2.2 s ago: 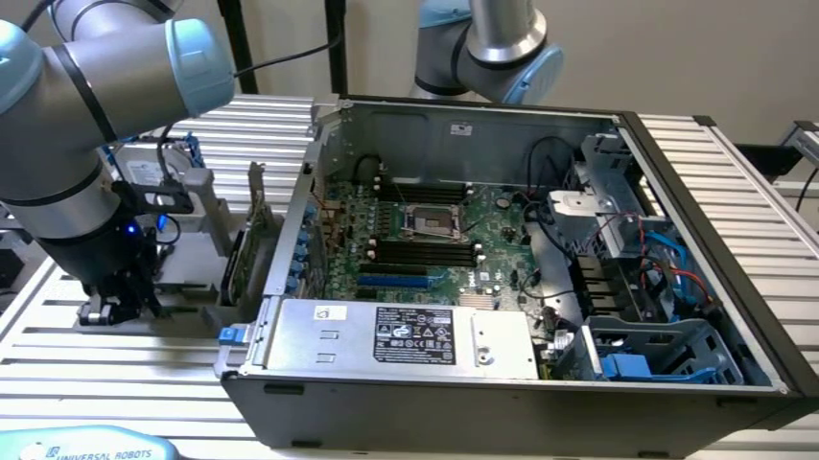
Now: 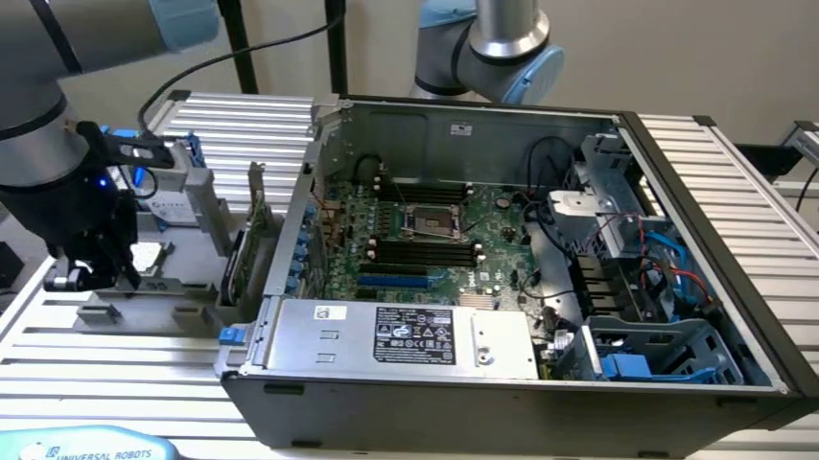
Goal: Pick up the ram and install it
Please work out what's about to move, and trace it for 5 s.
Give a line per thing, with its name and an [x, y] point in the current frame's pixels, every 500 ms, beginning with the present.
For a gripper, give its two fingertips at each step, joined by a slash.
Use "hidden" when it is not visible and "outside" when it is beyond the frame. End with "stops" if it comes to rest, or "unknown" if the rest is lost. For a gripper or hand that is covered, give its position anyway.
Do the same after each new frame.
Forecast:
green RAM stick: [118, 285] [115, 271] [113, 258] [111, 244] [118, 229] [131, 213] [145, 197] [167, 186] [192, 180] [218, 177] [244, 175]
gripper: [129, 284]/[127, 287] [121, 271]/[120, 274] [115, 258]/[114, 261] [115, 243]/[113, 246] [127, 228]/[125, 231] [143, 211]/[141, 214] [160, 195]/[159, 198] [182, 183]/[181, 186] [208, 177]/[206, 180] [234, 174]/[233, 177] [261, 173]/[260, 176]

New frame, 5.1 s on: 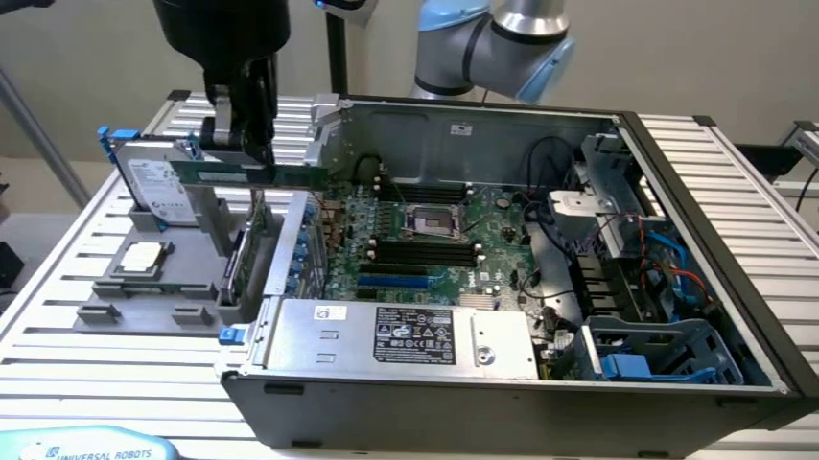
green RAM stick: [250, 175] [277, 175] [304, 175] [331, 175] [358, 176] [382, 175] [404, 173] [416, 167] [422, 161] [427, 157] [432, 154]
gripper: [266, 173]/[265, 176] [292, 172]/[292, 175] [318, 172]/[318, 175] [344, 173]/[344, 176] [369, 174]/[369, 177] [394, 175]/[395, 178] [415, 172]/[415, 175] [424, 166]/[425, 169] [430, 160]/[430, 162] [433, 154]/[434, 156] [438, 153]/[438, 155]

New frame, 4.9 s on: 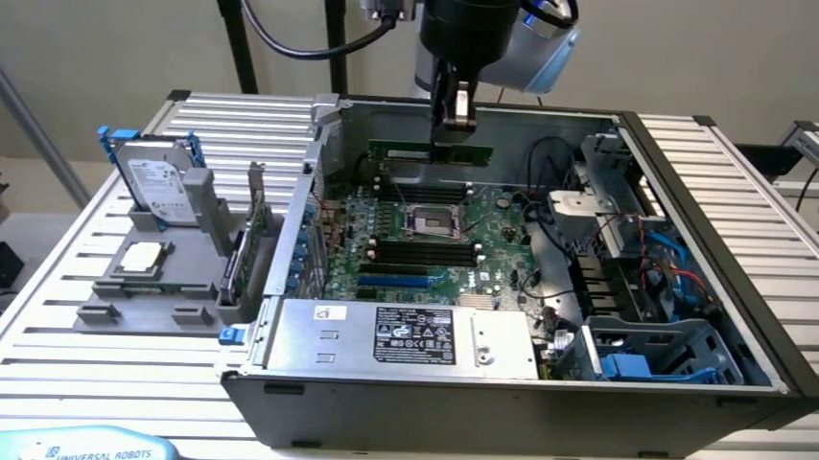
green RAM stick: [431, 153] [435, 156] [438, 157] [438, 157] [438, 157] [438, 157] [438, 161] [436, 168] [434, 177] [433, 187] [433, 193]
gripper: [437, 153]/[437, 155] [442, 156]/[442, 158] [443, 157]/[444, 159] [443, 157]/[444, 159] [443, 157]/[444, 159] [443, 157]/[444, 159] [443, 162]/[443, 164] [442, 169]/[442, 171] [441, 176]/[441, 179] [440, 185]/[441, 187] [440, 192]/[440, 195]

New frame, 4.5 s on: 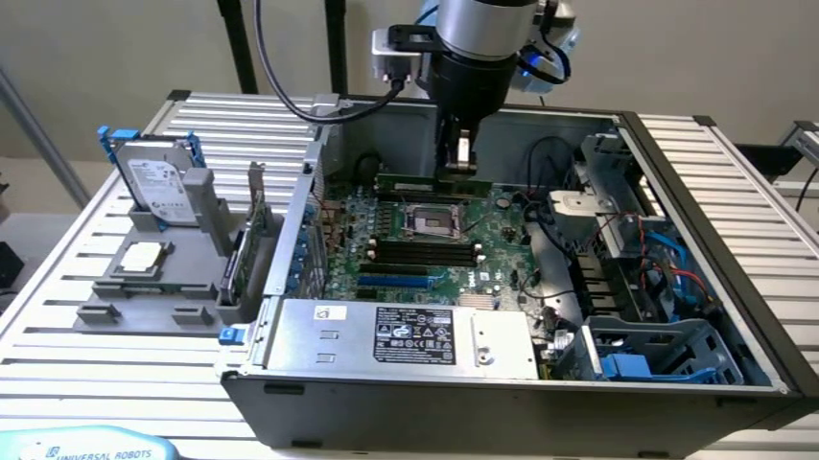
green RAM stick: [433, 187] [433, 193] [433, 199] [433, 206] [433, 212] [433, 216] [433, 222] [432, 227] [430, 233] [429, 240] [428, 243]
gripper: [440, 185]/[441, 187] [440, 192]/[440, 195] [439, 199]/[439, 201] [438, 205]/[439, 207] [438, 211]/[438, 213] [438, 216]/[438, 219] [438, 222]/[438, 224] [437, 227]/[438, 229] [437, 233]/[437, 235] [436, 238]/[436, 241] [435, 242]/[435, 245]

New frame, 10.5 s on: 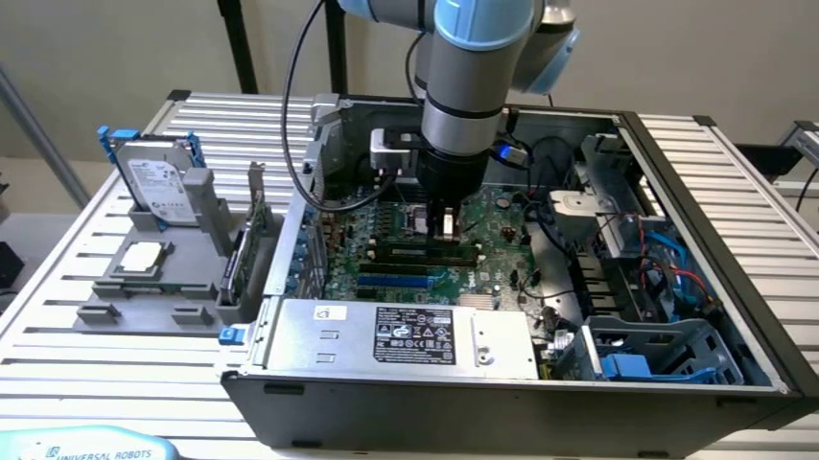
gripper: [432, 251]/[432, 254] [432, 247]/[433, 254] [432, 238]/[432, 245] [431, 237]/[431, 238] [431, 237]/[431, 238] [431, 237]/[431, 238] [431, 238]/[431, 238] [429, 240]/[429, 240] [428, 243]/[429, 244] stops

